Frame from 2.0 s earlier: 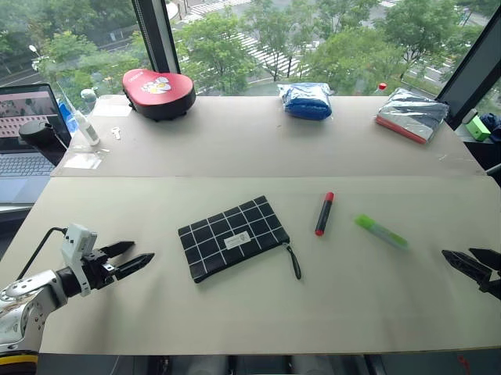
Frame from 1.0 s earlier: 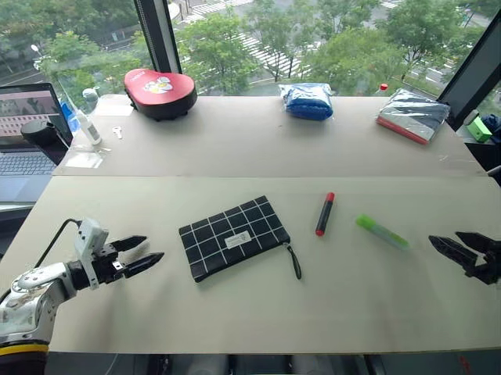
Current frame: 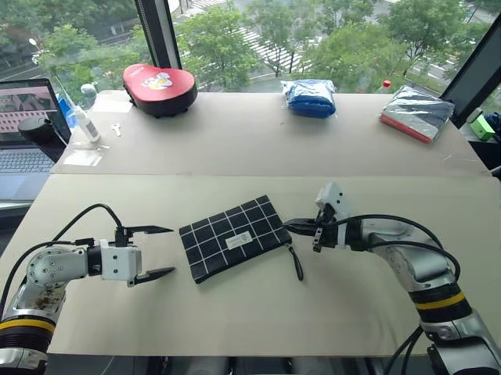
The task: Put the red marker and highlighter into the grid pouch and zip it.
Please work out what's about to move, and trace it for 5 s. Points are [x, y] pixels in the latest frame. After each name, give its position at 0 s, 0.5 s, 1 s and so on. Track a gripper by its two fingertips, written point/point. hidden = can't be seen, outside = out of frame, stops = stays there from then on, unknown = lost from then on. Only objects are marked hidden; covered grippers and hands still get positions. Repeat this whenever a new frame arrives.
black grid pouch: [233, 238] [233, 236] [232, 234] [232, 230] [233, 223] [233, 207] [233, 200] stops
left gripper: [174, 230]/[175, 268] [188, 232]/[189, 265] [202, 233]/[203, 262] [216, 238]/[217, 256] [222, 242]/[219, 244] [221, 224]/[219, 227] [220, 213]/[218, 218] [220, 212]/[218, 218] [220, 212]/[218, 217] [221, 210]/[219, 216] [222, 208]/[221, 213]
right gripper: [283, 223]/[282, 226] [280, 224]/[279, 227] [277, 225]/[276, 229] [275, 227]/[273, 230] [282, 213]/[278, 217] [308, 178]/[296, 188] [294, 192]/[280, 203] [278, 199]/[270, 206] [262, 209]/[260, 213] [232, 218]/[229, 220] [217, 229]/[214, 231]

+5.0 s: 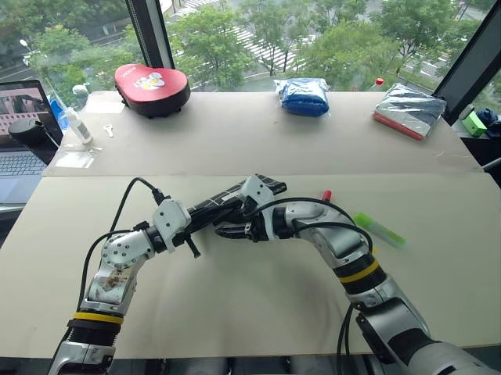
black grid pouch: [236, 199] [242, 200] [248, 201] [250, 201] [250, 201] [251, 201] [252, 203] [254, 205] [253, 204] [246, 205] [240, 193]
green highlighter: [382, 232] [382, 232] [382, 232] [372, 222] [355, 205] [335, 194] [323, 207] [312, 220] [314, 217] [294, 216] [278, 208]
left gripper: [222, 208]/[221, 213] [228, 209]/[226, 214] [233, 210]/[231, 215] [234, 210]/[232, 214] [233, 209]/[232, 214] [234, 209]/[232, 214] [235, 212]/[234, 216] [237, 214]/[236, 219] [237, 215]/[236, 220] [236, 219]/[235, 223] [234, 215]/[233, 220]
right gripper: [217, 229]/[214, 231] [299, 224]/[288, 235] [381, 220]/[361, 238] [389, 213]/[370, 230] [367, 201]/[353, 215] [345, 194]/[336, 207] [334, 205]/[325, 219] [323, 216]/[315, 230] [325, 214]/[316, 227] [299, 211]/[294, 224] [269, 198]/[268, 213]

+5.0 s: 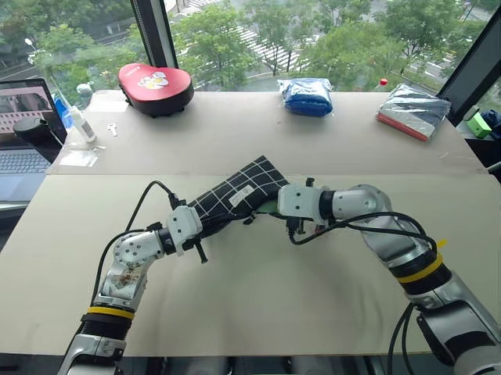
black grid pouch: [240, 193] [240, 193] [240, 192] [238, 186] [240, 187] [245, 189] [247, 188] [250, 190] [249, 186] [253, 193] [257, 200]
green highlighter: [278, 208] [277, 205] [276, 201] [278, 193] [275, 197] [281, 201] [281, 199] [270, 193] [270, 177] [272, 187] [273, 197]
left gripper: [234, 215]/[233, 220] [233, 211]/[232, 216] [233, 208]/[231, 212] [233, 204]/[232, 209] [236, 206]/[234, 211] [239, 210]/[237, 215] [239, 206]/[238, 211] [236, 195]/[237, 200] [235, 190]/[236, 195] [237, 198]/[237, 203] [239, 207]/[239, 211]
right gripper: [269, 198]/[268, 213] [269, 195]/[267, 209] [269, 191]/[266, 206] [269, 183]/[266, 199] [267, 188]/[263, 204] [274, 192]/[270, 208] [278, 185]/[272, 207] [279, 171]/[267, 206] [322, 184]/[305, 208] [325, 191]/[312, 208] [329, 199]/[319, 208]

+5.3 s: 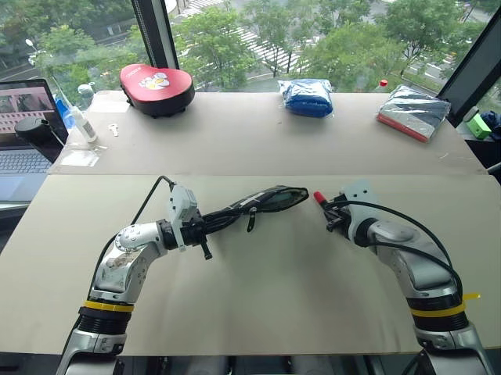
red and black marker: [330, 210] [320, 207] [306, 208] hidden hidden hidden hidden hidden hidden hidden hidden
left gripper: [240, 212]/[240, 216] [242, 213]/[241, 217] [244, 214]/[243, 219] [246, 214]/[245, 219] [247, 214]/[246, 218] [247, 214]/[247, 219] [248, 216]/[247, 221] [248, 216]/[247, 221] [248, 216]/[247, 221] [250, 217]/[249, 222] [254, 218]/[253, 223]
right gripper: [331, 203]/[323, 209] [319, 201]/[313, 207] [302, 201]/[299, 208] [275, 203]/[275, 212] [263, 198]/[261, 216] [285, 180]/[279, 204] [294, 206]/[286, 224] [267, 224]/[258, 239] [252, 222]/[247, 230] [260, 223]/[257, 226] [299, 207]/[297, 210]

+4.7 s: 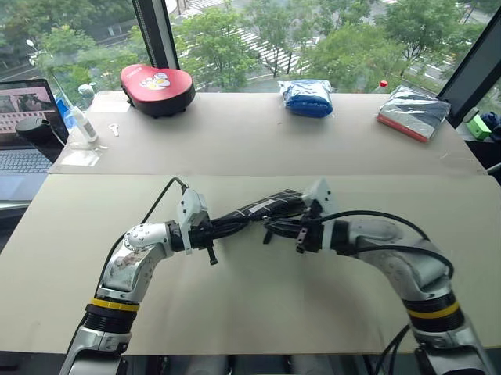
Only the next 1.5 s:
black grid pouch: [267, 208] [270, 205] [272, 215] [279, 230]
left gripper: [250, 218]/[250, 223] [256, 219]/[254, 223] [254, 224]/[253, 228] [260, 235]/[258, 239]
right gripper: [266, 223]/[264, 226] [321, 196]/[319, 199] [341, 224]/[333, 237] [380, 225]/[372, 239]

